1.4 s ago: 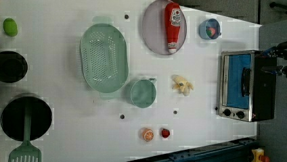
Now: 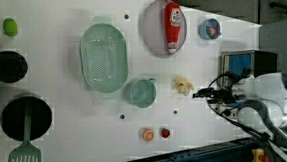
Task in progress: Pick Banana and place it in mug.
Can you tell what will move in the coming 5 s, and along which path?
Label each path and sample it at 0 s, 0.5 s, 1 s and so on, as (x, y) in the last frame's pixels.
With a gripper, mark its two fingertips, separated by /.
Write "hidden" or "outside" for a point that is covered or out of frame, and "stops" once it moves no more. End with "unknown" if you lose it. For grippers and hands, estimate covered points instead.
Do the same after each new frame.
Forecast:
yellow plush peeled banana: (183, 85) (183, 84) (183, 84) (183, 84) (206, 80) (231, 78) (214, 86) (172, 94) (159, 87) (151, 85) (140, 90)
black robot gripper: (199, 91)/(192, 96) (193, 90)/(188, 94) (188, 89)/(184, 92) (182, 88)/(180, 90) (203, 85)/(200, 87) (226, 85)/(224, 87) (208, 94)/(206, 96) (167, 102)/(164, 105) (154, 93)/(152, 96) (151, 88)/(148, 91) (145, 87)/(143, 90)

